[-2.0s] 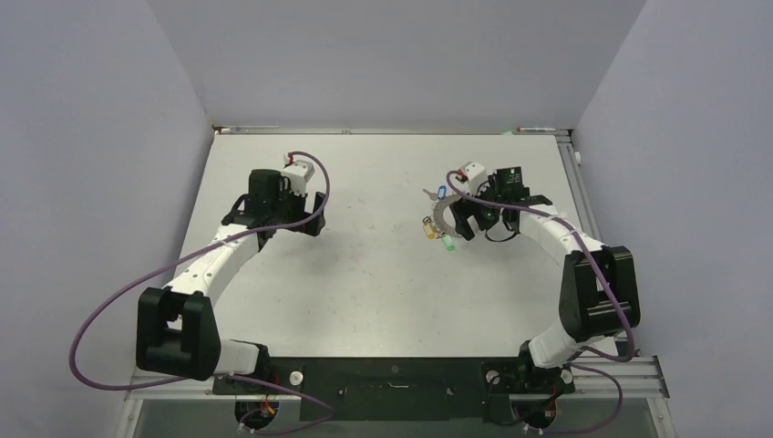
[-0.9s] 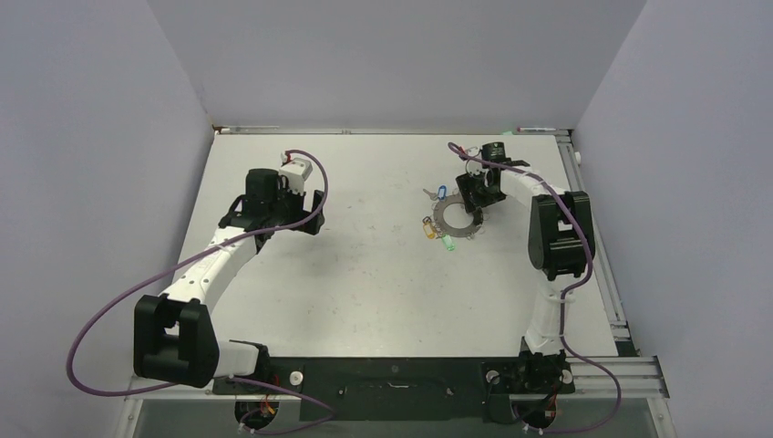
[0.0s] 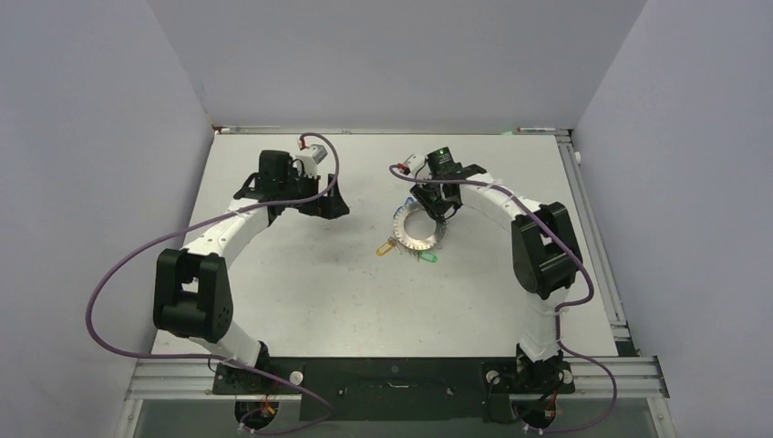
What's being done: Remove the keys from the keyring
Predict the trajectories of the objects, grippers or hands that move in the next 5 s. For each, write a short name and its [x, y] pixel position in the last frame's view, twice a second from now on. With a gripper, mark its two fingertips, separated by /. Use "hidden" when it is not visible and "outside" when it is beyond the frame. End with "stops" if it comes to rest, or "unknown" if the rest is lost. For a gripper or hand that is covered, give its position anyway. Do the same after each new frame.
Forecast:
large metal keyring with tagged keys: [415, 229] [398, 231] [388, 243] [380, 256] [378, 259] [381, 259] [380, 253] [379, 234] [376, 215] [375, 201] [380, 182]
robot's left gripper: [324, 204]/[349, 210] [354, 209]/[370, 209] [375, 216]/[377, 215] [372, 216]/[372, 216] [342, 258]/[355, 252] [353, 257]/[363, 250] [365, 248]/[366, 247] [361, 227]/[362, 227] [358, 210]/[358, 209] [356, 197]/[357, 195] [321, 176]/[338, 170]
robot's right gripper: [431, 214]/[437, 208] [410, 212]/[415, 204] [398, 218]/[402, 209] [396, 207]/[411, 188] [410, 244]/[426, 231] [400, 258]/[413, 248] [390, 263]/[401, 254] [398, 232]/[414, 230] [377, 219]/[380, 217] [378, 207]/[378, 208] [385, 184]/[386, 185]

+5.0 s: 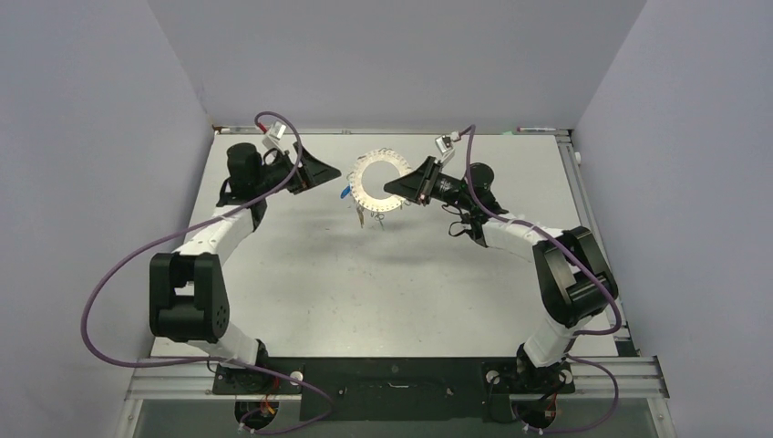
large metal keyring with tagged keys: [380, 182] [390, 153] [390, 141] [385, 149] [384, 148] [384, 147] [388, 153] [389, 190] [386, 225] [382, 247] [366, 250]
robot's left gripper: [326, 178]/[340, 172] [276, 149]/[305, 149] [350, 176]/[372, 186] [368, 181]/[380, 187] [372, 178]/[378, 180] [377, 184]/[379, 185] [376, 191]/[377, 191] [371, 212]/[372, 212] [368, 248]/[369, 248] [368, 263]/[369, 264] [349, 249]/[350, 250]
robot's right gripper: [385, 186]/[386, 187] [391, 159]/[392, 161] [389, 146]/[391, 148] [383, 154]/[385, 157] [383, 154]/[384, 157] [382, 152]/[384, 154] [388, 155]/[389, 158] [388, 190]/[390, 192] [389, 226]/[396, 231] [405, 234]/[418, 237] [419, 219]/[431, 208]

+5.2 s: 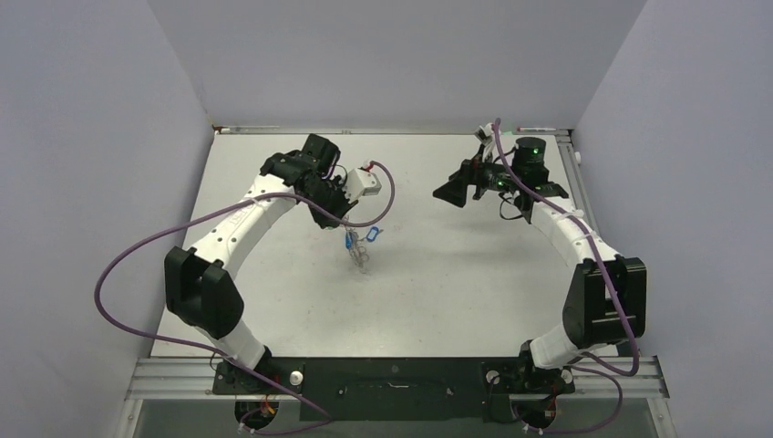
large metal keyring with tagged keys: [358, 248] [338, 231] [361, 242] [367, 241] [364, 258] [370, 274] [369, 281] [371, 284] [372, 287] [371, 279] [370, 273]
robot's left gripper: [338, 225]/[339, 226] [331, 201]/[331, 203] [346, 210]/[345, 211] [358, 207]/[358, 208] [367, 221]/[367, 222] [373, 235]/[373, 236] [376, 243]/[376, 243] [377, 243]/[377, 243] [376, 238]/[376, 239] [373, 229]/[373, 230] [372, 230]/[372, 230]
robot's right gripper: [432, 194]/[448, 178] [444, 168]/[462, 153] [419, 193]/[428, 173] [393, 208]/[394, 187] [389, 223]/[388, 201] [387, 236]/[383, 217] [383, 255]/[375, 236] [378, 264]/[370, 248] [369, 260]/[364, 247] [369, 260]/[365, 249] [368, 256]/[367, 253]

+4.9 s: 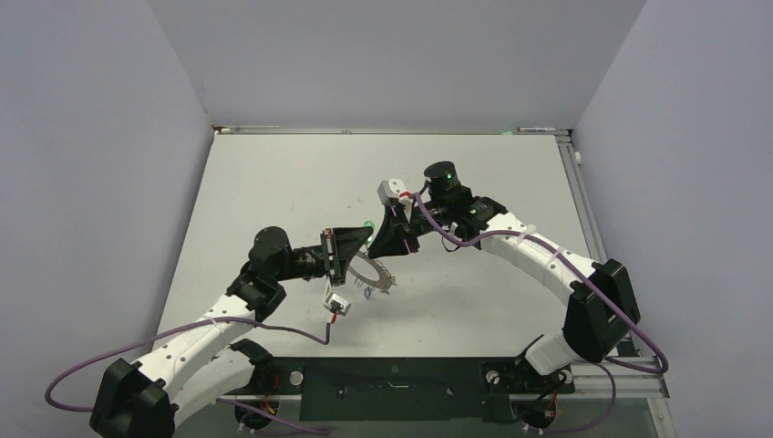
large metal keyring with tagged keys: [371, 272] [368, 273] [369, 262] [370, 263] [372, 259] [373, 256] [372, 256] stops
robot's left gripper: [372, 230]/[372, 231] [364, 228]/[364, 229] [362, 227]/[362, 228] [363, 224]/[363, 225] [362, 217]/[362, 218] [363, 216]/[363, 217] [359, 220]/[359, 221] [361, 223]/[361, 225] [364, 226]/[364, 227] stops
robot's right gripper: [368, 256]/[367, 253] [367, 247]/[366, 244] [370, 235]/[369, 232] [372, 240]/[370, 238] [367, 245]/[366, 242] [366, 245]/[365, 243] [366, 242]/[365, 240] [369, 238]/[367, 235] [367, 242]/[365, 239] [365, 246]/[364, 244] [365, 249]/[364, 246]

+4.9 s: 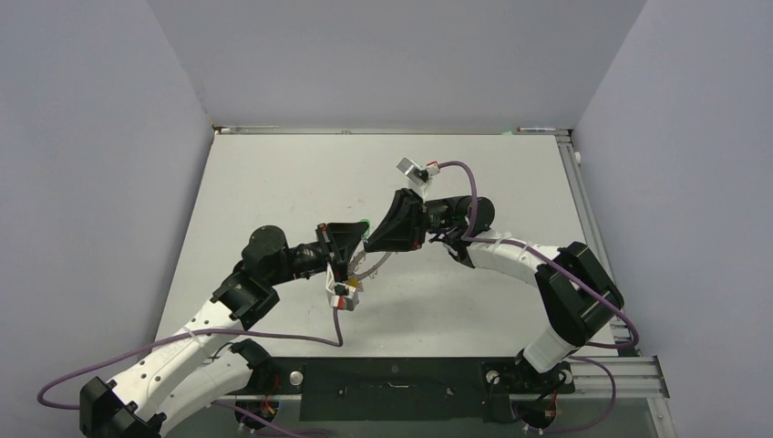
large metal keyring with tagged keys: [368, 260] [365, 264] [359, 271] [367, 278] [360, 269] [361, 281] [361, 282] [364, 281] [366, 281] [368, 276] [372, 267]
robot's left gripper: [368, 225]/[368, 226] [362, 225]/[362, 227] [356, 230]/[355, 232] [351, 239]/[350, 241] [349, 245]/[348, 247] [354, 246]/[353, 248] [356, 245]/[355, 246] [356, 244]/[356, 246] [357, 244]/[357, 246] [351, 241]/[351, 243] [350, 242]/[350, 243]
robot's right gripper: [365, 248]/[363, 246] [362, 251]/[361, 249] [365, 231]/[363, 220] [386, 221]/[387, 200] [379, 256]/[377, 232] [367, 258]/[364, 242] [362, 259]/[360, 247] [359, 262]/[356, 249] [356, 257]/[355, 253] [358, 252]/[358, 249] [364, 241]/[364, 238]

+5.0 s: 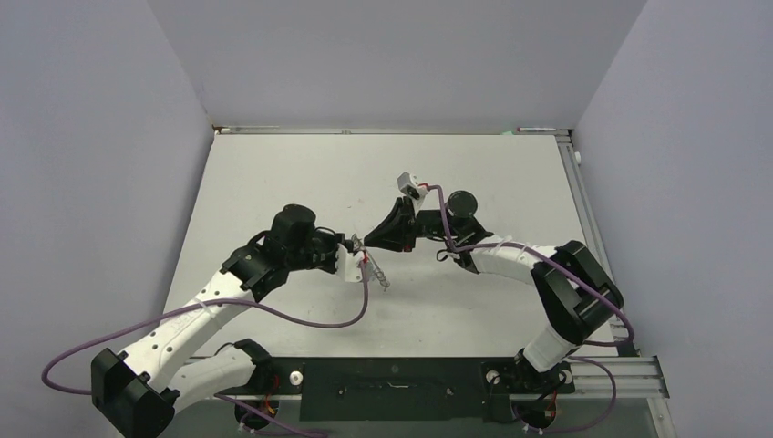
large metal keyring with tagged keys: [372, 266] [365, 271] [357, 273] [352, 271] [360, 266] [362, 267] [361, 272] [366, 271] [367, 268] [362, 269] [354, 276]
robot's right gripper: [364, 241]/[364, 238] [363, 245]/[363, 243] [366, 251]/[367, 245] [363, 246]/[363, 235] [357, 253]/[355, 238] [352, 259]/[349, 244] [352, 261]/[350, 252] [360, 242]/[360, 239] [359, 243]/[358, 240] [360, 245]/[360, 242] [359, 255]/[359, 249]

